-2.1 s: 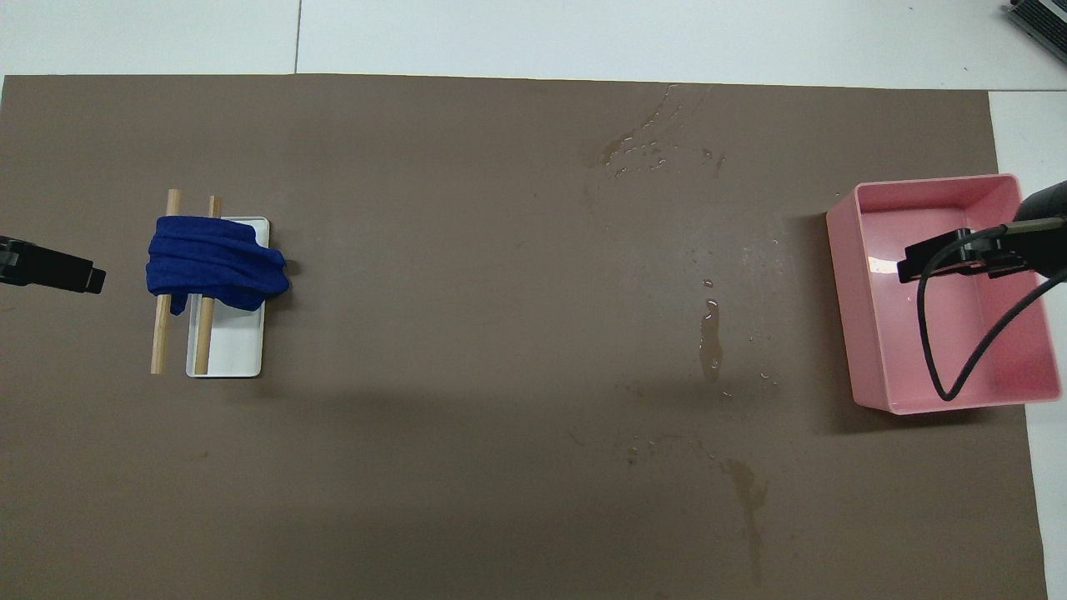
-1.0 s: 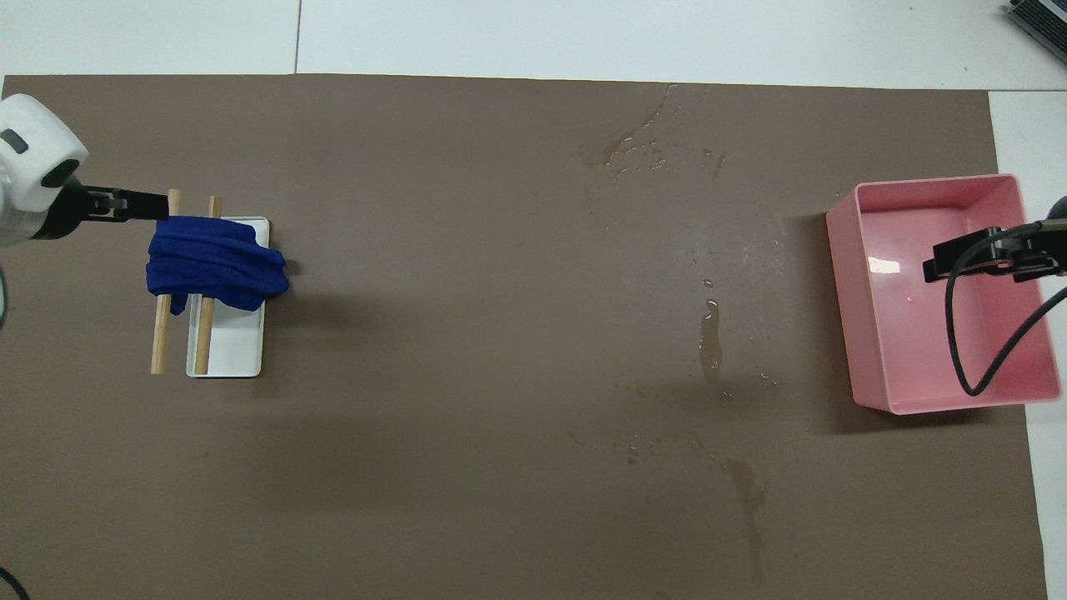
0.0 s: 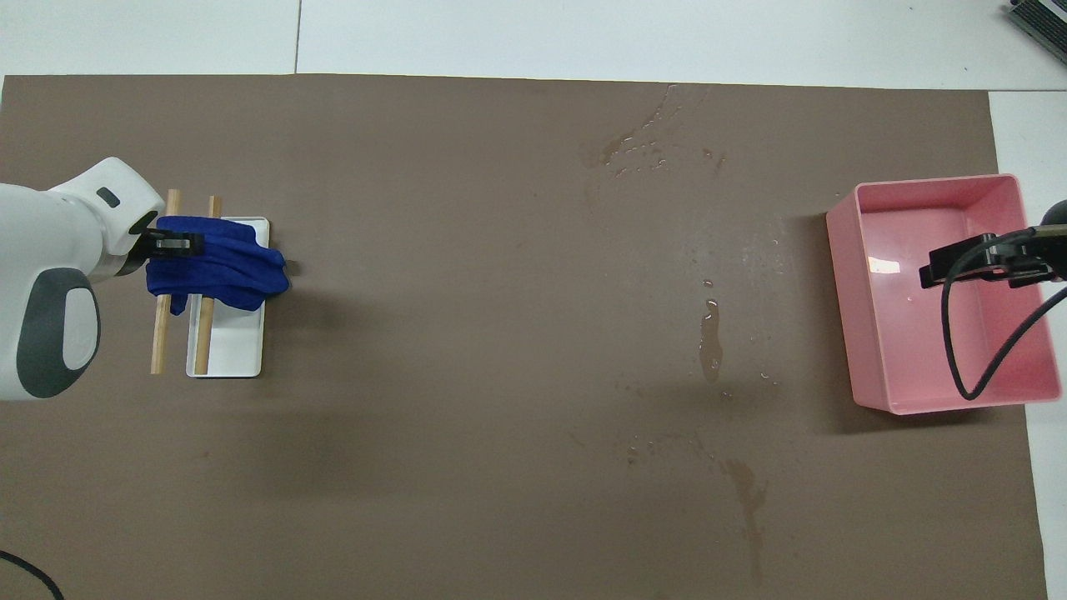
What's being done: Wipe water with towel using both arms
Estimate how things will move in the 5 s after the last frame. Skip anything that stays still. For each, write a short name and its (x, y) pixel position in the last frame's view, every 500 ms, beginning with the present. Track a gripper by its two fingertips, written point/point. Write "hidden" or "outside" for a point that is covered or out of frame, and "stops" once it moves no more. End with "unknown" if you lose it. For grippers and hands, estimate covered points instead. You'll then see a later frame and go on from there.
blue towel: (213, 263) (211, 261) (210, 260) (210, 260) (210, 259) (209, 256) (275, 237) (406, 235) (532, 265) (623, 292) (636, 294)
robot's left gripper: (191, 240)/(138, 240) (176, 240)/(147, 238) (172, 240)/(151, 239) (176, 239)/(142, 237) (171, 236)/(140, 234) (160, 232)/(151, 232) (214, 211)/(209, 217) (350, 202)/(349, 212) (508, 229)/(508, 240) (596, 256)/(597, 267) (623, 257)/(624, 268)
robot's right gripper: (1009, 278)/(926, 278) (1009, 278)/(925, 279) (1009, 279)/(926, 279) (1008, 280)/(925, 280) (1006, 283)/(923, 284) (1006, 284)/(923, 284) (1005, 284)/(923, 285) (902, 297)/(829, 285) (731, 314)/(697, 249) (679, 291)/(686, 208) (611, 327)/(612, 247)

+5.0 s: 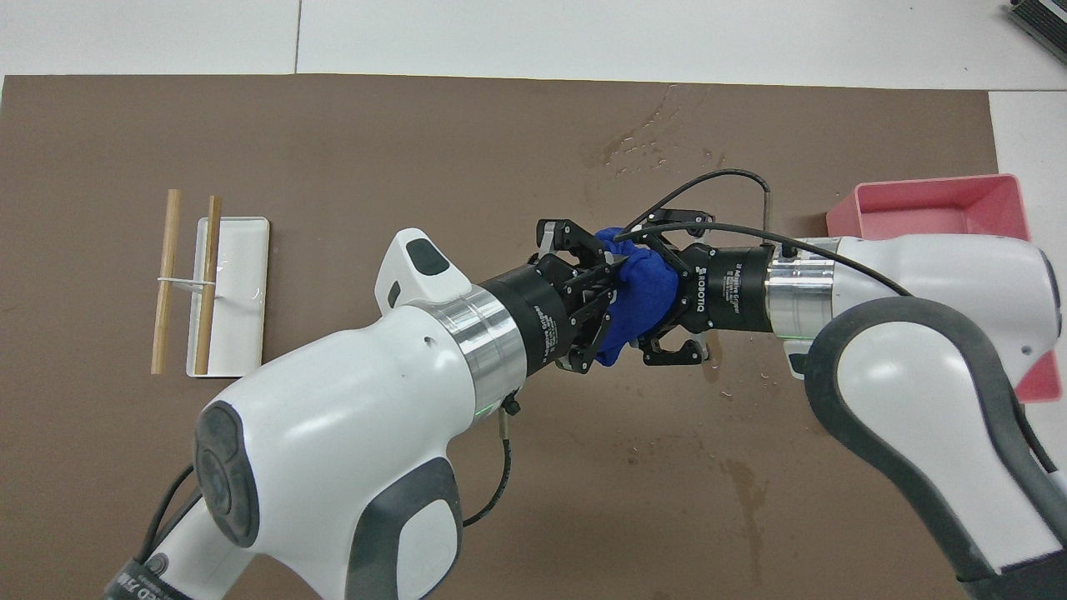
blue towel: (635, 293) (638, 295) (639, 304) (651, 345) (688, 368) (705, 356) (708, 339) (712, 329) (715, 320) (718, 311) (725, 284)
robot's left gripper: (623, 256)/(624, 267) (623, 269)/(624, 279) (602, 246)/(606, 283) (459, 161)/(431, 242) (393, 242)/(322, 277) (215, 273)/(131, 273) (152, 287)/(64, 277) (132, 305)/(36, 290) stops
robot's right gripper: (613, 327)/(614, 246) (604, 300)/(602, 270) (609, 306)/(606, 290) (652, 363)/(641, 357) (698, 383)/(686, 385) (711, 359)/(699, 362) (717, 328)/(705, 331) (723, 313)/(711, 317) (723, 313)/(711, 317) (723, 310)/(712, 314) (741, 255)/(730, 260)

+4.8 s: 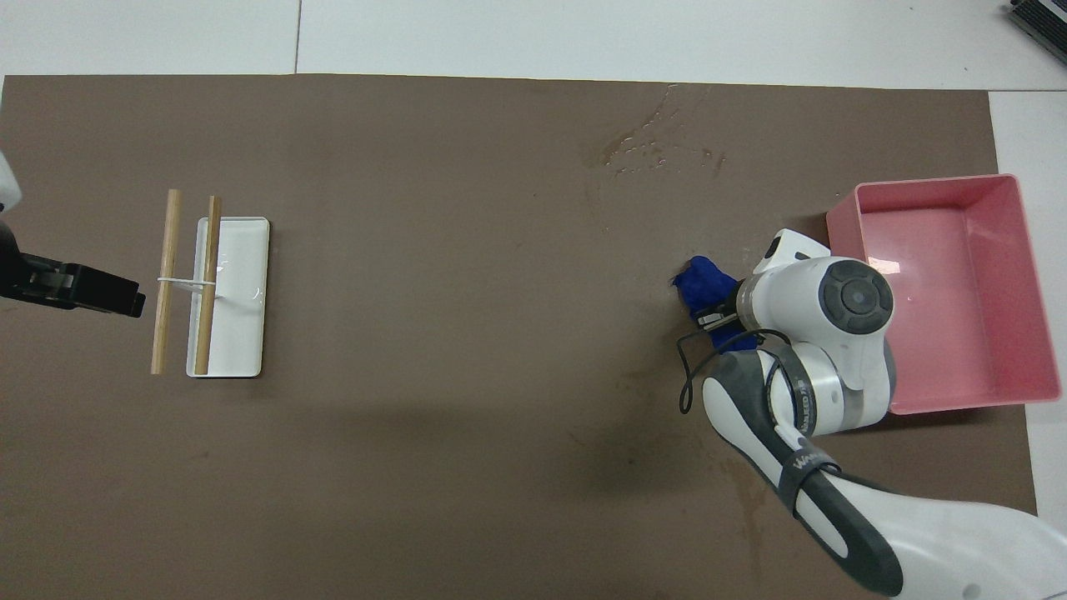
blue towel: (720, 305) (734, 250) stops

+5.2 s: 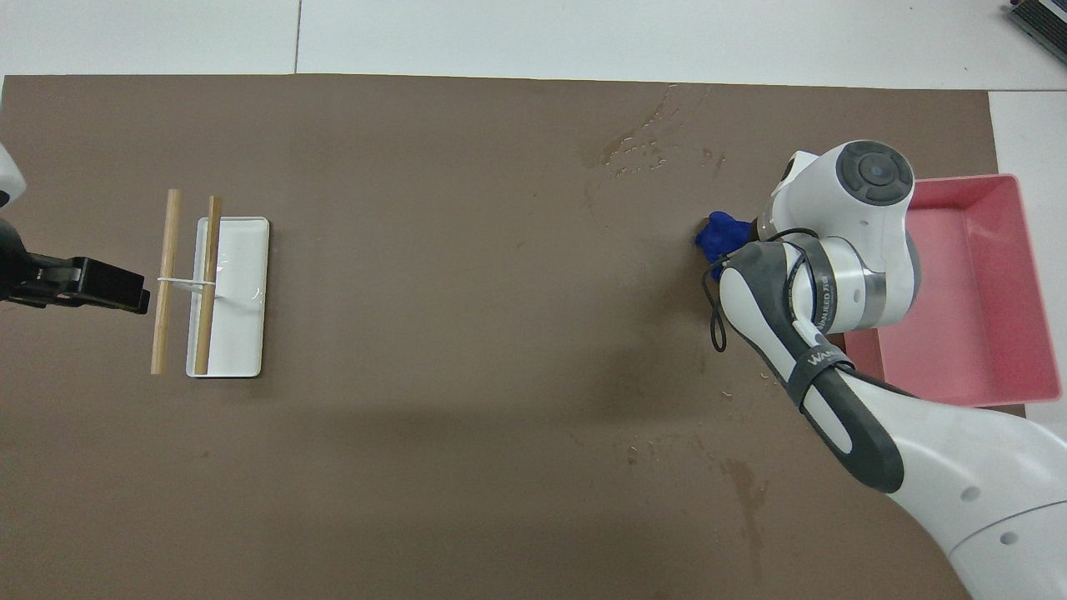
blue towel: (740, 252) (811, 259) (929, 255) (913, 266) (921, 277) (917, 304) (917, 315) stops
robot's right gripper: (746, 259)/(735, 263) (806, 265)/(793, 270) (941, 257)/(929, 264) (907, 270)/(896, 277) (950, 289)/(939, 297) (923, 303)/(913, 310) (939, 292)/(902, 321) (969, 294)/(918, 325) (1016, 320)/(940, 351) (995, 325)/(909, 351) (999, 298)/(911, 322)

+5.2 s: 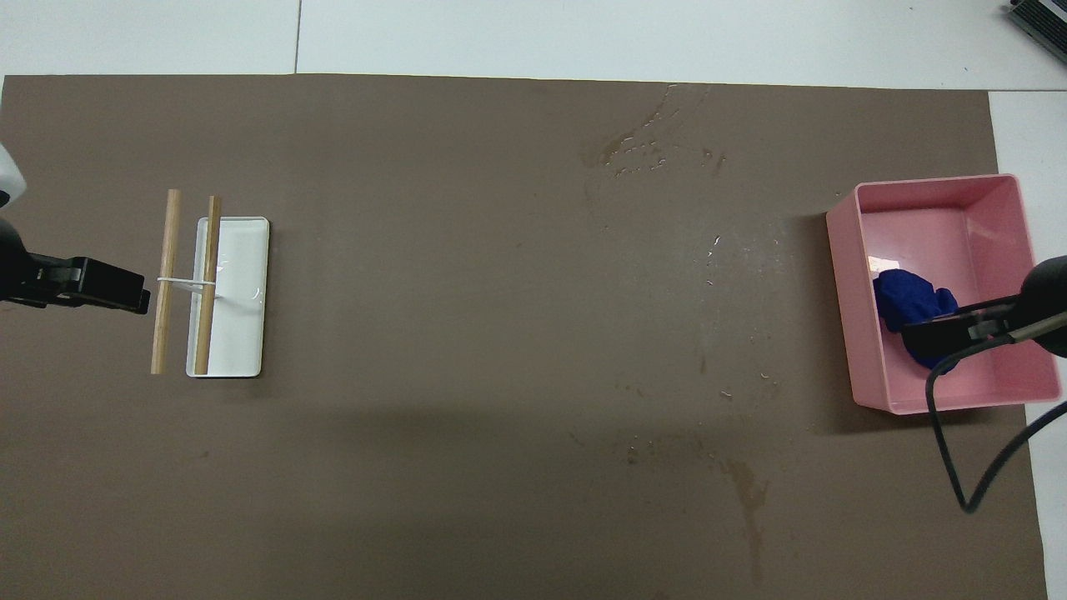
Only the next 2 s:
robot's right gripper: (1004, 279)/(917, 300) (1003, 264)/(917, 283) (1006, 265)/(917, 279) (1015, 265)/(925, 278) (1016, 265)/(926, 278)

